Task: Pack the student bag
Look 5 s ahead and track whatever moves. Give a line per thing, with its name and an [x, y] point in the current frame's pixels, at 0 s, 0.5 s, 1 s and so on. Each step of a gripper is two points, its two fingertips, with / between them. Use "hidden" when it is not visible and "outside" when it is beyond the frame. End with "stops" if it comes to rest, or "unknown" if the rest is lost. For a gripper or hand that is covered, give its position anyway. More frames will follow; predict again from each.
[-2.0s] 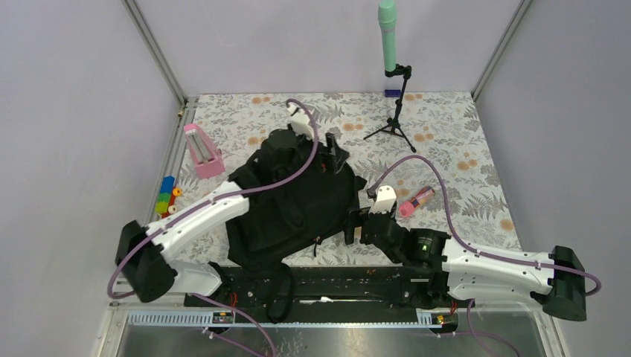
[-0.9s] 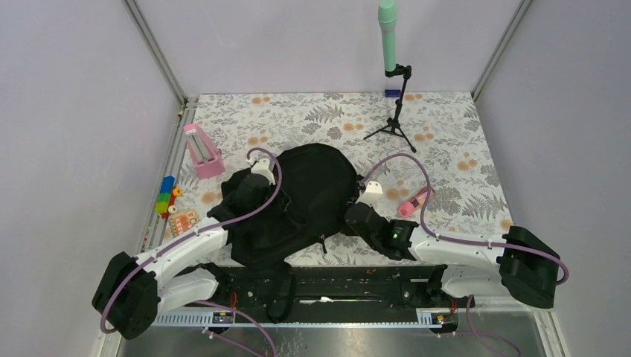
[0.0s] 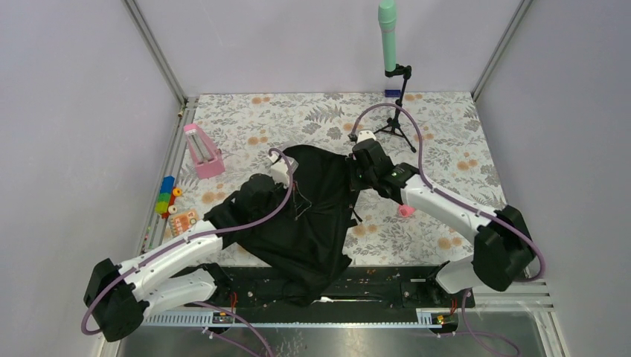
robot's left gripper: [310, 203]/[311, 203] [285, 188]/[309, 195] [270, 203]/[280, 203] [277, 206]/[277, 206] [288, 211]/[288, 211] [299, 210]/[299, 210] [299, 207]/[307, 209] [254, 190]/[279, 189] [260, 192]/[279, 190] [271, 190]/[280, 189] [276, 189]/[276, 189]
robot's right gripper: [350, 179]/[350, 179] [349, 166]/[370, 162] [362, 184]/[384, 182] [366, 194]/[386, 192] [349, 213]/[366, 209] [337, 214]/[349, 212] [336, 212]/[351, 208] [315, 216]/[329, 205] [288, 218]/[300, 210] [288, 211]/[295, 207] [291, 208]/[291, 208]

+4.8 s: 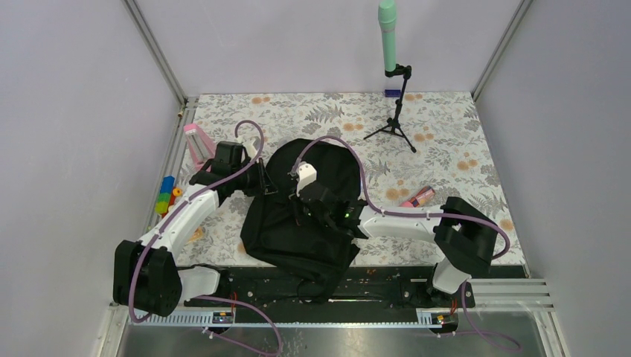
robot's left gripper: [276, 189]/[276, 189] [274, 188]/[274, 188] [271, 188]/[271, 188] [270, 189]/[270, 188] [269, 189]/[269, 189] [270, 189]/[273, 189] [283, 185]/[302, 199] [300, 187]/[316, 211] [301, 183]/[311, 195] [303, 187]/[308, 193] [304, 190]/[304, 190]
robot's right gripper: [290, 207]/[290, 207] [295, 209]/[295, 209] [307, 207]/[307, 207] [328, 208]/[328, 208] [348, 208]/[348, 208] [356, 205]/[356, 205] [359, 202]/[385, 199] [360, 202]/[386, 198] [361, 206]/[384, 201] [335, 215]/[351, 204] [306, 213]/[319, 196]

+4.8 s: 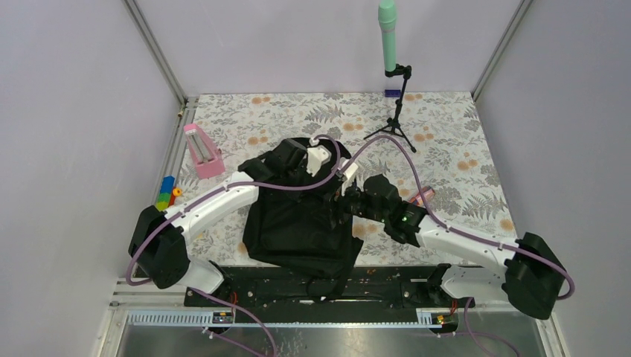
robot's left gripper: [305, 191]/[305, 191] [305, 189]/[305, 189] [304, 188]/[304, 188] [301, 186]/[301, 186] [298, 186]/[300, 187] [276, 168]/[298, 182] [286, 192]/[300, 213] [298, 198]/[305, 212] [302, 208]/[302, 208] stops
robot's right gripper: [311, 213]/[323, 197] [301, 214]/[312, 196] [295, 210]/[305, 192] [299, 200]/[299, 200] [302, 201]/[302, 201] [306, 205]/[306, 205] [307, 206]/[307, 206] [307, 206]/[307, 206] [314, 206]/[326, 194] [391, 186]/[419, 191] [416, 196]/[438, 205]

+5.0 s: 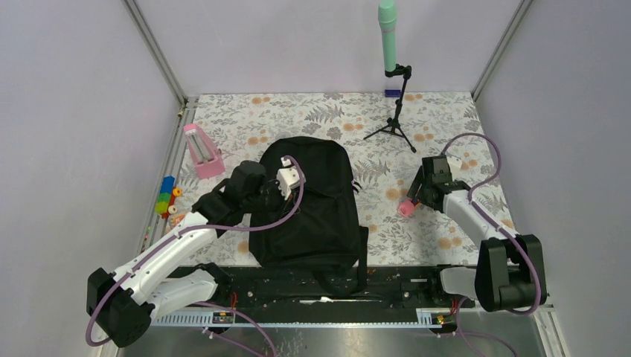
pink-capped tube: [417, 201] [415, 199] [412, 197] [392, 186] [340, 172] hidden hidden hidden [307, 190] hidden hidden
robot's left gripper: [300, 209]/[300, 209] [300, 210]/[300, 210] [300, 210]/[300, 210] [299, 210]/[299, 210] [299, 210]/[299, 210] [299, 210]/[299, 210] [299, 210]/[299, 210] [299, 211]/[299, 211] [298, 211]/[298, 211] [297, 211]/[297, 211] [281, 184]/[301, 201]
robot's right gripper: [416, 195]/[438, 205] [411, 190]/[433, 200] [410, 187]/[423, 193] [403, 175]/[416, 181] [335, 162]/[349, 161] [303, 158]/[316, 154] [296, 191]/[306, 182] [300, 203]/[308, 193] [305, 204]/[315, 190] [323, 178]/[342, 169] [342, 174]/[363, 172]

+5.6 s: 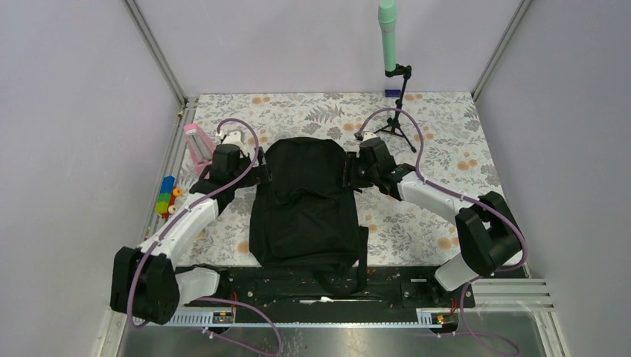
black backpack: [307, 205] [309, 205] [328, 207] [368, 214] [385, 213] stops
orange pen: hidden hidden hidden [335, 181] [335, 181] [335, 181] [335, 181] [335, 181] [335, 181] [324, 191] [318, 198]
robot's left gripper: [243, 175]/[269, 170] [265, 172]/[266, 172] [293, 176]/[293, 176] [346, 180]/[347, 180] [379, 168]/[379, 169] [365, 163]/[383, 179] [323, 167]/[338, 177] [326, 183]/[334, 187] [329, 184]/[335, 187] [324, 192]/[324, 192] [308, 202]/[315, 205]
robot's right gripper: [337, 180]/[350, 180] [340, 179]/[340, 179] [362, 184]/[362, 184] [412, 191]/[412, 191] [437, 197]/[437, 197] stops

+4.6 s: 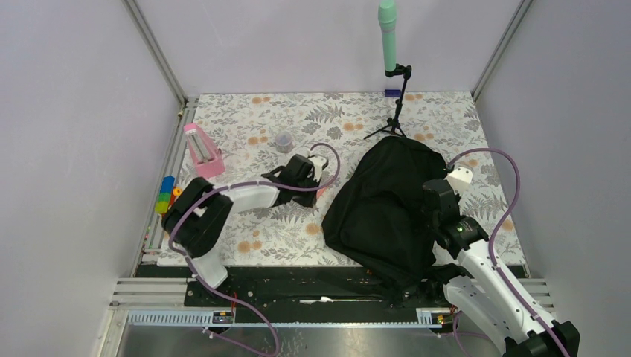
orange pen: [319, 194] [317, 200] [316, 199] [321, 187] [331, 199] [335, 209] [351, 204] [398, 181] [401, 186] [396, 189] hidden
robot's left gripper: [315, 200]/[316, 201] [310, 200]/[317, 204] [313, 202]/[314, 202] [319, 191]/[319, 192] [330, 204]/[330, 204] [335, 210]/[335, 211] [331, 204]/[340, 217] [326, 209]/[337, 221] [322, 211]/[334, 223] [321, 211]/[333, 223] [318, 213]/[330, 226]
robot's right gripper: [436, 197]/[436, 197] [434, 195]/[438, 197] [427, 191]/[446, 198] [396, 181]/[419, 183] [344, 191]/[357, 190] [340, 186]/[345, 186] [357, 184]/[359, 184] [408, 160]/[410, 161] [407, 164]/[409, 164] [391, 183]/[393, 183] [386, 195]/[388, 195]

